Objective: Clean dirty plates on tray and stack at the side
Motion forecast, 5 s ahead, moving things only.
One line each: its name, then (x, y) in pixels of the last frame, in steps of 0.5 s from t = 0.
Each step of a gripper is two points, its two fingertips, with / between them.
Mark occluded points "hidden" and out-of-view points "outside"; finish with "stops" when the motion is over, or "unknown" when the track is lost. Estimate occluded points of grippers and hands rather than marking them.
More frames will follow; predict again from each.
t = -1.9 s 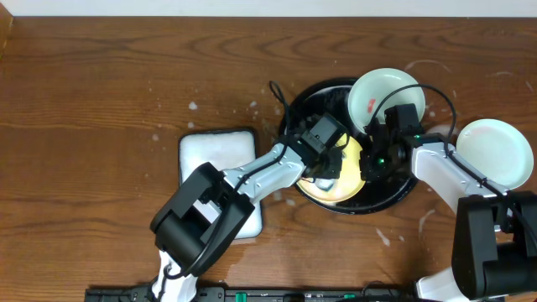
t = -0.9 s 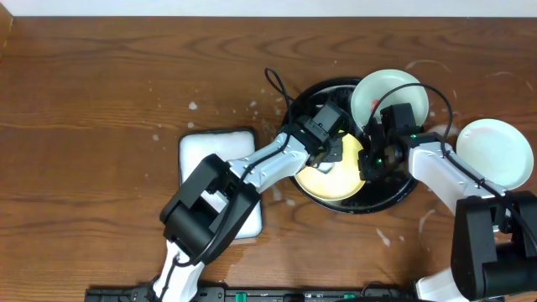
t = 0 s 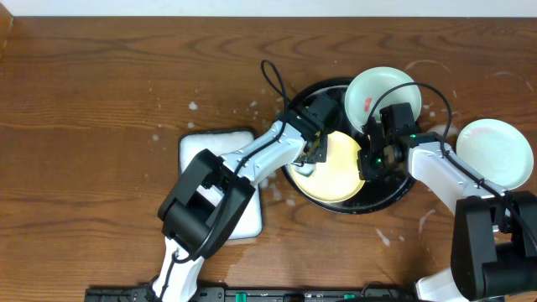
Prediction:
soapy green and yellow sponge: (305, 165) (336, 174) (314, 174) (318, 176) (339, 179) (331, 176) (323, 174) (322, 177) (332, 189) (305, 176) (270, 155)
robot's left gripper: (306, 154)/(309, 154) (342, 166)/(344, 166) (305, 173)/(308, 173) (309, 154)/(312, 154) (344, 167)/(347, 167) (305, 146)/(308, 146) (302, 155)/(305, 155) (338, 171)/(340, 171) (337, 180)/(339, 180) (300, 165)/(303, 165) (265, 140)/(269, 139)

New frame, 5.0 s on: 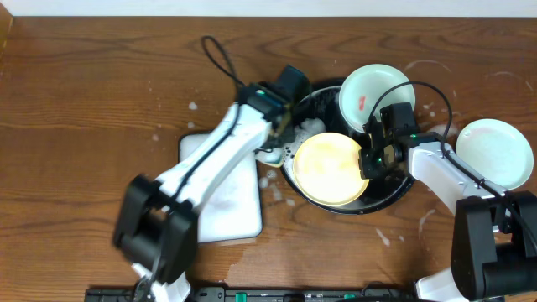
yellow plate: (331, 169) (331, 169) (331, 169) (355, 150) (353, 144) (354, 141) (356, 140) (358, 139) (360, 139) (355, 141) (351, 146)
soapy green and yellow sponge: (270, 155) (221, 174) (219, 192) stops
robot's left gripper: (265, 140)/(269, 139) (217, 165)/(222, 164) (195, 170)/(227, 162) (187, 166)/(223, 154) stops
robot's right gripper: (367, 167)/(367, 167) (366, 167)/(366, 167) (368, 165)/(368, 165) (395, 142)/(395, 142) (391, 135)/(391, 135) (377, 131)/(377, 131) (376, 133)/(376, 133) (379, 133)/(379, 133) (380, 133)/(380, 133) (373, 135)/(373, 135) (369, 138)/(369, 138)

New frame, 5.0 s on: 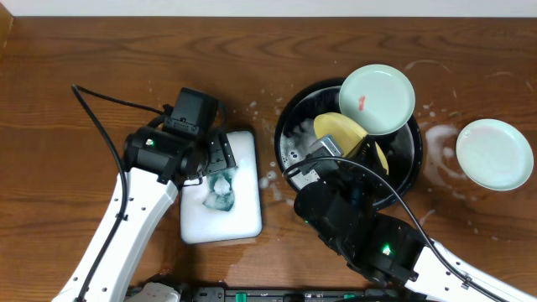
yellow plate: (351, 146) (354, 146) (354, 146) (351, 144) (349, 142) (367, 145) (454, 137) (489, 145) (497, 153) stops
robot's right gripper: (369, 138)/(369, 138) (372, 138)/(372, 138) (371, 138)/(371, 138) (374, 133)/(374, 133) (368, 134)/(368, 134) (400, 125)/(400, 125) (505, 149)/(505, 149) (516, 151)/(527, 173) (394, 104)/(420, 106) (404, 101)/(429, 103) (412, 111)/(412, 111)

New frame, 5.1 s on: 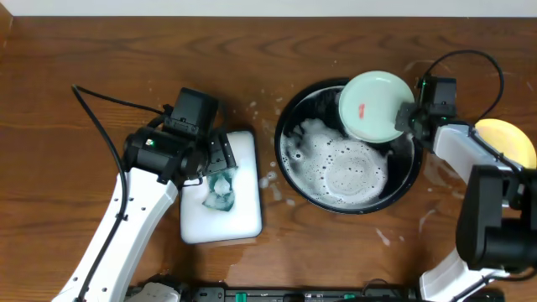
pale green plate: (377, 107) (355, 143) (347, 154) stops
robot's left gripper: (187, 166)/(223, 154) (187, 166)/(223, 154) (187, 166)/(223, 154) (187, 166)/(223, 154) (186, 165)/(222, 153) (201, 180)/(225, 175) (221, 179)/(224, 179) (210, 173)/(226, 172) (217, 196)/(230, 195) (217, 184)/(224, 183) (214, 170)/(234, 166)
robot's right gripper: (413, 116)/(413, 116) (394, 145)/(394, 145) (374, 148)/(389, 154) (377, 150)/(389, 150) (379, 153)/(379, 153) stops

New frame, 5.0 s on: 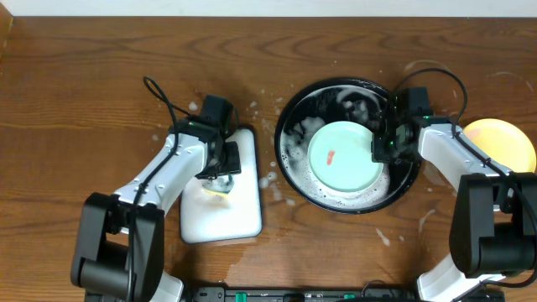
pale green plate: (346, 157) (346, 157) (346, 157) (337, 156) (325, 161) (324, 162) (323, 161) (324, 162) (319, 158) (322, 156) (326, 161)
soapy green and yellow sponge: (217, 184) (216, 189) (222, 168) (286, 156) (311, 168) (304, 171) (315, 168) (324, 176) (299, 167) (314, 166) (328, 177)
robot's left gripper: (214, 170)/(234, 166) (219, 177)/(221, 177) (224, 154)/(227, 154) (300, 135)/(303, 135) (318, 158)/(320, 158) (297, 157)/(300, 157) (328, 155)/(330, 154) (328, 170)/(330, 169) (293, 153)/(295, 153) (320, 150)/(322, 149) (337, 168)/(340, 167)
robot's right gripper: (379, 153)/(379, 153) (379, 153)/(379, 153) (379, 154)/(379, 154) (370, 153)/(370, 153) (358, 157)/(358, 157) (357, 158)/(357, 158) (358, 159)/(358, 159) (357, 160)/(357, 160) (355, 160)/(355, 160) (357, 159)/(357, 159) (359, 159)/(359, 159)

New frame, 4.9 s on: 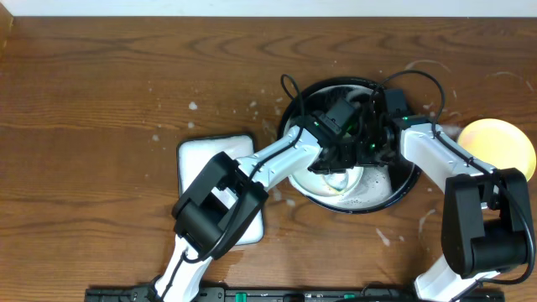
pale green plate: (326, 162) (322, 158) (322, 158) (322, 158) (322, 158) (328, 151) (340, 137) (350, 130) (350, 130) (353, 131) (362, 131)
soapy green and yellow sponge: (336, 180) (300, 166) (281, 159) (241, 174) (212, 188) (204, 194) stops
robot's left gripper: (341, 169)/(343, 168) (294, 153)/(296, 153) (283, 143)/(286, 143) (235, 144)/(237, 144) (207, 178)/(213, 177) (187, 171)/(220, 161) (182, 169)/(217, 158) stops
robot's right gripper: (359, 159)/(359, 159) (358, 159)/(358, 159) (358, 160)/(358, 160) (357, 160)/(357, 160) (357, 159)/(357, 159) (358, 156)/(358, 156) (387, 126)/(387, 126) (392, 122)/(392, 122) (377, 123)/(377, 123) (374, 124)/(374, 124) (379, 123)/(379, 123)

